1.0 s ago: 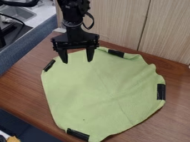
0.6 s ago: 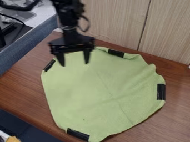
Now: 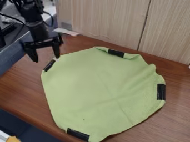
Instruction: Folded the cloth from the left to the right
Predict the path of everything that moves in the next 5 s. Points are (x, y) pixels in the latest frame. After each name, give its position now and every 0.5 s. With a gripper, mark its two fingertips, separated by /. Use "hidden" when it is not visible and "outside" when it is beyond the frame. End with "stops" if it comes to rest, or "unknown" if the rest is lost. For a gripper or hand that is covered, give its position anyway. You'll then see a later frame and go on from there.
green cloth with black tape: (101, 91) (101, 91) (100, 91) (97, 90) (96, 89) (100, 90) (103, 91) stops
black robot gripper: (36, 62)/(58, 58) (36, 71)/(56, 68) (40, 72)/(51, 71) (41, 72)/(47, 71) (47, 62)/(52, 61) (71, 61)/(76, 60) (94, 74)/(99, 74) (90, 78)/(103, 78) (85, 72)/(106, 72) (79, 62)/(102, 61) (75, 57)/(97, 54)

